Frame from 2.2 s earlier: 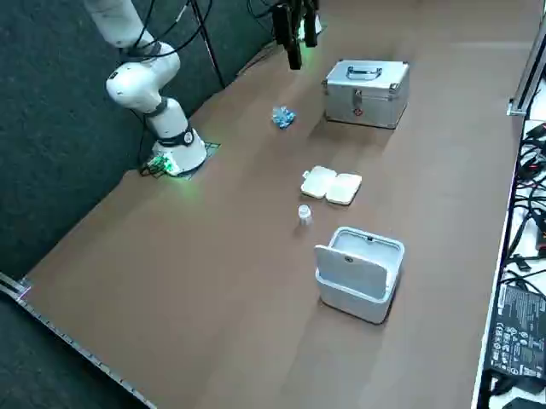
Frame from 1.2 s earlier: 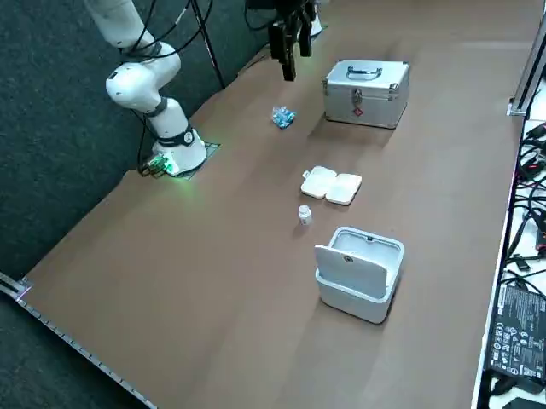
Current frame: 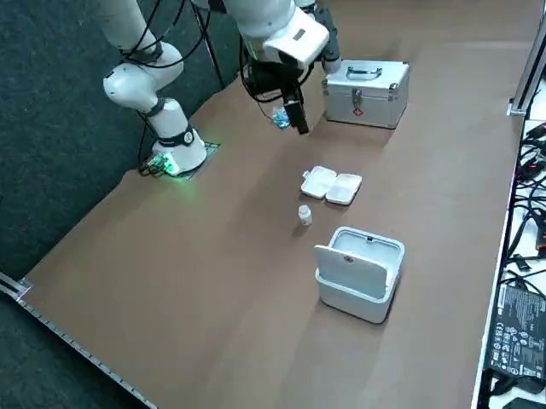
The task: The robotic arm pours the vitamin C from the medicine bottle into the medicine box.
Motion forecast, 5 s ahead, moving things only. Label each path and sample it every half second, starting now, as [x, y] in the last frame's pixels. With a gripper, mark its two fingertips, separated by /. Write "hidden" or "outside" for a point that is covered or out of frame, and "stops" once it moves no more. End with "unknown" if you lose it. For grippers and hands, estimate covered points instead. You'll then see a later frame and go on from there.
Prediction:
black two-finger gripper: [304, 132]/[305, 110] [310, 153]/[304, 132] [317, 175]/[303, 155] [321, 192]/[302, 173] [321, 201]/[300, 182] [320, 210]/[299, 192] [320, 217]/[298, 199] [319, 217]/[298, 200] stops

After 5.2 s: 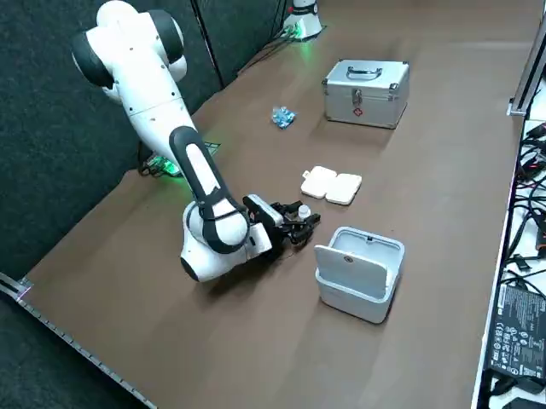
small white medicine bottle: [305, 215] [305, 216] [306, 216] [307, 217] [307, 217] [307, 217] [307, 216] [310, 210] [314, 204] [320, 198] [329, 192]
black two-finger gripper: [319, 217]/[300, 204] [321, 218]/[303, 205] [324, 218]/[305, 206] [326, 219]/[308, 206] [324, 218]/[308, 206] [323, 216]/[309, 206] [322, 215]/[309, 205] [325, 209]/[312, 200] [328, 204]/[315, 194] [335, 199]/[323, 189] [345, 193]/[333, 184]

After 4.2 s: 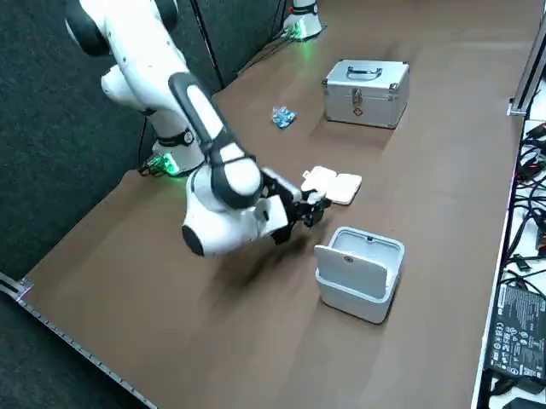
small white medicine bottle: [315, 202] [323, 196] [332, 190] [336, 186] [338, 184] stops
black two-finger gripper: [329, 202]/[317, 193] [338, 197]/[326, 187] [348, 192]/[336, 182] [351, 190]/[339, 180] [351, 189]/[338, 180] [350, 189]/[337, 181] [350, 190]/[335, 182] stops

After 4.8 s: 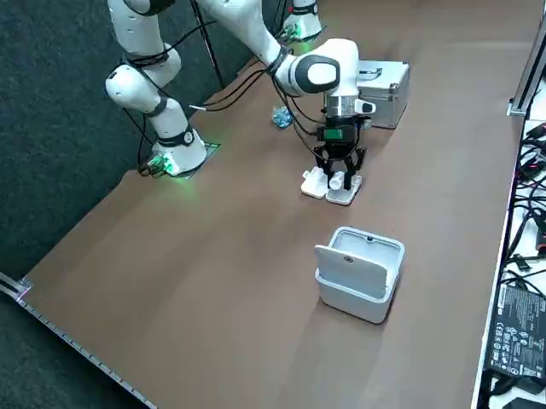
small white medicine bottle: [337, 181] [338, 180] [339, 179] [340, 178] [341, 178] [343, 178] [336, 176] [330, 173] [323, 170] [317, 172] [310, 174]
black two-finger gripper: [347, 188]/[330, 181] [348, 187]/[330, 182] [348, 187]/[331, 183] [349, 186]/[331, 183] [351, 187]/[334, 182] [352, 187]/[337, 181] [347, 184]/[333, 176] [342, 181]/[328, 172] [336, 177]/[324, 168] [330, 178]/[319, 169] [324, 178]/[313, 170]

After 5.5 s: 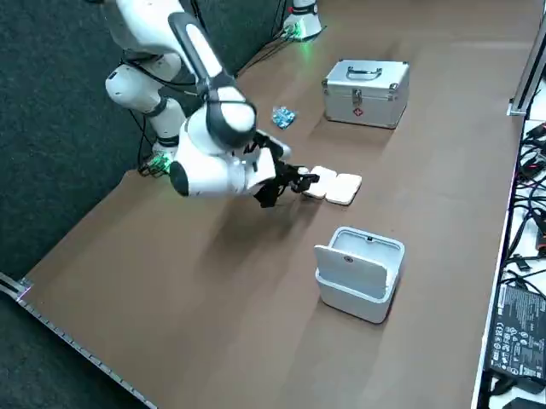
small white medicine bottle: [304, 176] [304, 196] [306, 203] [308, 207] [309, 211] stops
black two-finger gripper: [318, 178]/[307, 170] [319, 199]/[307, 189] [321, 205]/[308, 194] [324, 209]/[310, 196] [326, 213]/[311, 198] [322, 215]/[305, 197] [316, 217]/[297, 196] [306, 208]/[289, 183] [306, 201]/[296, 176] [308, 187]/[305, 161] [310, 165]/[311, 137]

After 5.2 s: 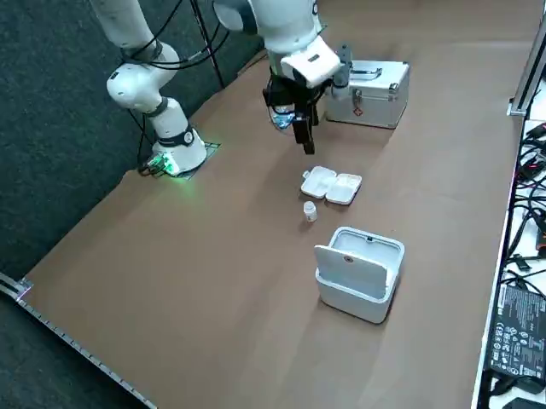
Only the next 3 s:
black two-finger gripper: [311, 153]/[315, 124] [301, 123]/[309, 97] [293, 99]/[305, 75] [289, 90]/[303, 66] [286, 82]/[302, 58] [287, 77]/[304, 53] [288, 74]/[305, 50]

